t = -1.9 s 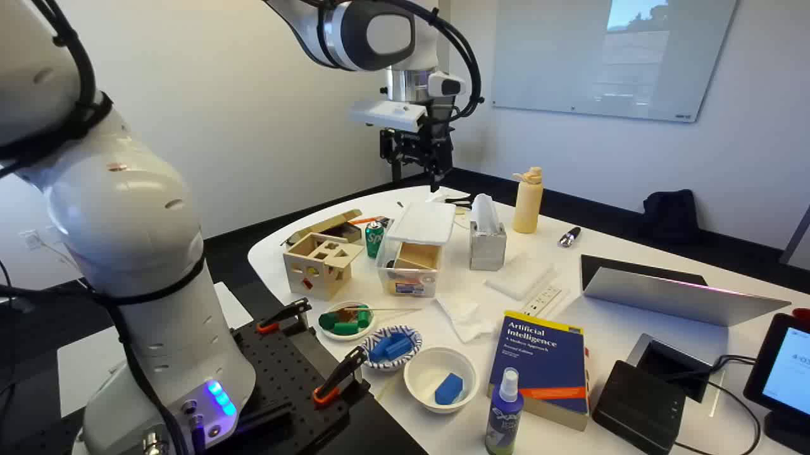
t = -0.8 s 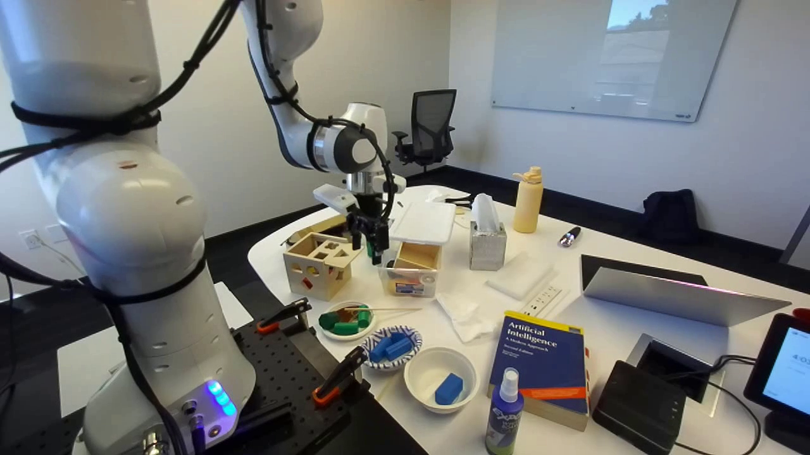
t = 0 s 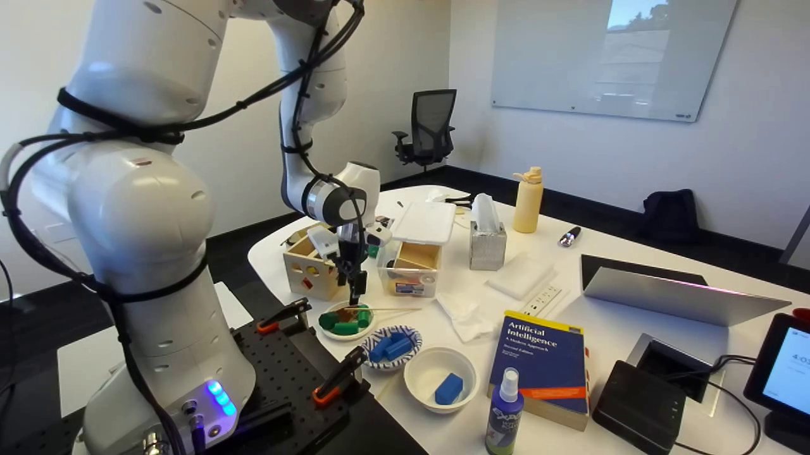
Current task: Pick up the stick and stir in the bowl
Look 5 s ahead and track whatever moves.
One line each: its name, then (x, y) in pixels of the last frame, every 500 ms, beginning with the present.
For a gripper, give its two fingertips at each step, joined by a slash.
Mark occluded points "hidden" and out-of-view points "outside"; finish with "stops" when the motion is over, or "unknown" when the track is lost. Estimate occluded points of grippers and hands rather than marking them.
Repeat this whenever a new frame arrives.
thin wooden stick: (383, 310) (383, 310) (384, 310) (385, 310) (386, 310) (386, 310) (388, 309) (391, 306) (391, 295) (383, 272) (351, 250)
gripper: (354, 303)/(342, 286) (358, 311)/(348, 294) (350, 314)/(345, 300) (349, 313)/(348, 310) (355, 310)/(355, 310) (358, 312)/(353, 303) (359, 323)/(353, 311) (363, 315)/(361, 313) (360, 310)/(360, 309) (353, 276)/(353, 276) (322, 250)/(321, 248)

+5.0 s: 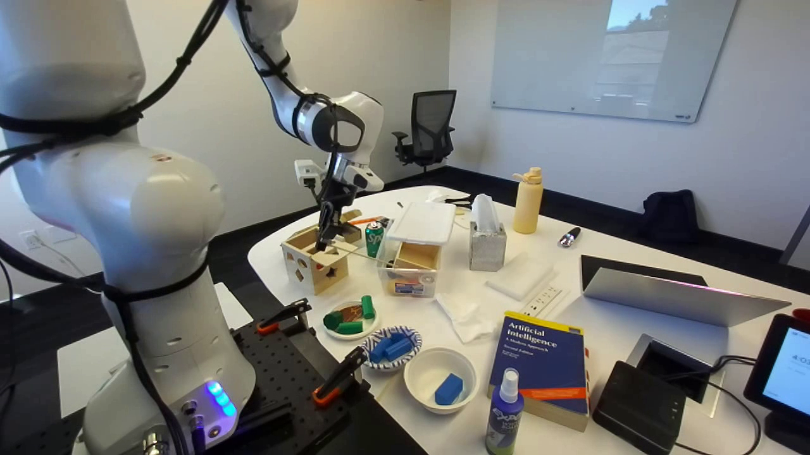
thin wooden stick: (351, 250) (337, 292) (352, 317) (366, 320) (369, 306) (361, 302) (347, 297) (346, 301) (346, 307) (346, 312) (358, 314)
gripper: (322, 250)/(321, 248) (297, 278)/(297, 277) (311, 302)/(312, 300) (325, 307)/(325, 305) (330, 295)/(331, 293) (322, 292)/(322, 290) (308, 286)/(309, 284) (307, 290)/(308, 288) (307, 297)/(308, 295) (309, 296)/(310, 294) (317, 298)/(319, 296)

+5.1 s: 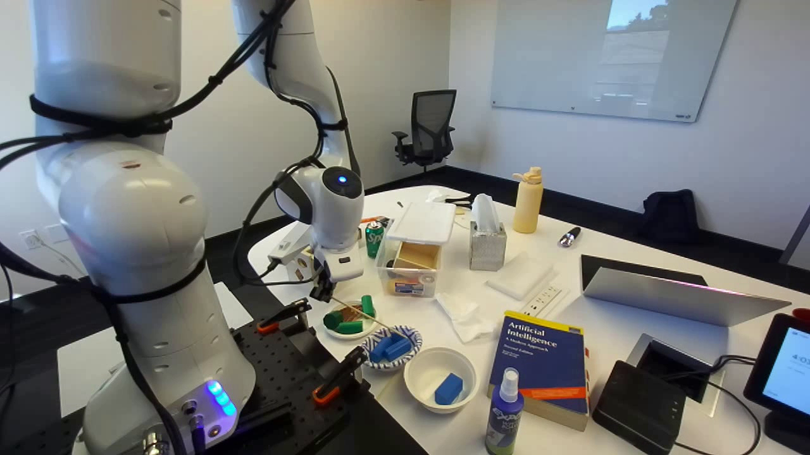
thin wooden stick: (363, 315) (376, 321) (375, 310) (373, 298) (372, 290) (375, 293) (376, 296) (374, 304) (375, 316) (377, 325) (379, 325)
gripper: (325, 301)/(326, 299) (337, 306)/(338, 304) (335, 295)/(336, 293) (337, 282)/(338, 280) (329, 279)/(330, 277) (338, 274)/(340, 272) (340, 265)/(342, 263) (341, 271)/(343, 269) (342, 278)/(343, 276) (345, 289)/(347, 287) (357, 287)/(358, 285)

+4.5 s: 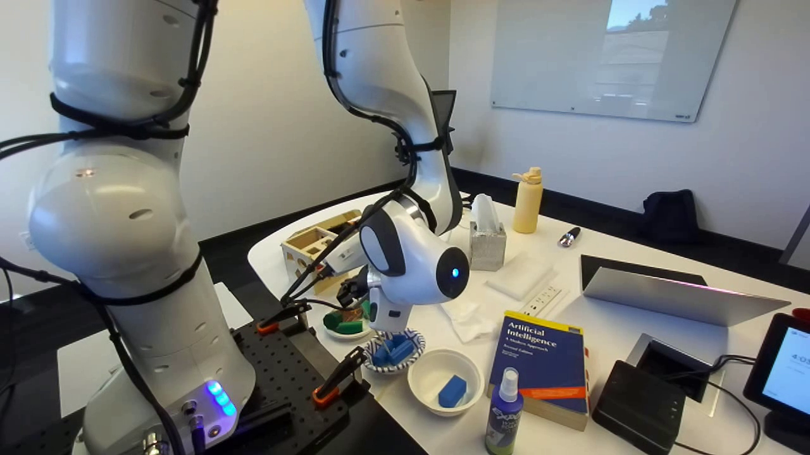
thin wooden stick: (377, 325) (379, 325) (380, 326) (385, 329) (396, 337) (388, 334) (375, 328) (371, 324) (377, 323) (379, 321) (373, 316)
blue patterned bowl with blue blocks: (394, 351) (396, 352) (398, 352) (407, 358) (426, 376) (423, 372) (407, 359) (398, 351) stops
white bowl with blue block: (445, 382) (448, 384) (451, 385) (462, 393) (487, 412) (494, 417) stops
purple spray bottle: (504, 416) (504, 416) (504, 416) (513, 422) (542, 440) (549, 445) stops
wooden chopstick: (397, 374) (399, 375) (400, 375) (406, 378) (419, 387) stops
gripper: (345, 288)/(347, 287) (356, 287)/(358, 285) (352, 277)/(354, 275) (351, 290)/(353, 288) (368, 307)/(370, 305) (361, 298)/(363, 296) (347, 280)/(350, 278) (344, 279)/(346, 277) (350, 285)/(352, 284) (346, 282)/(348, 280) (345, 291)/(346, 289)

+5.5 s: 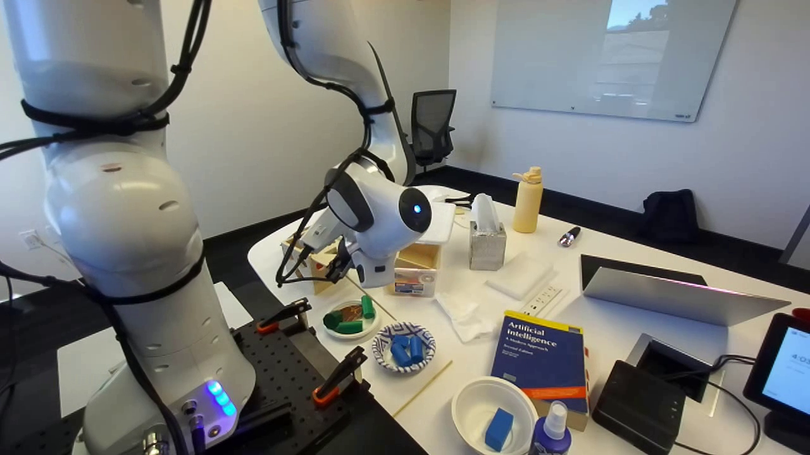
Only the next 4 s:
thin wooden stick: (367, 296) (369, 302) (377, 308) (379, 302) (381, 295) (385, 294) (391, 302) (393, 310) (390, 317)
blue patterned bowl with blue blocks: (404, 348) (404, 347) (406, 340) (408, 336) (409, 332) stops
gripper: (331, 271)/(333, 269) (327, 288)/(328, 286) (335, 299)/(336, 297) (341, 299)/(341, 297) (342, 292)/(342, 291) (346, 293)/(346, 291) (351, 301)/(351, 299) (351, 309)/(351, 307) (348, 318)/(349, 304)

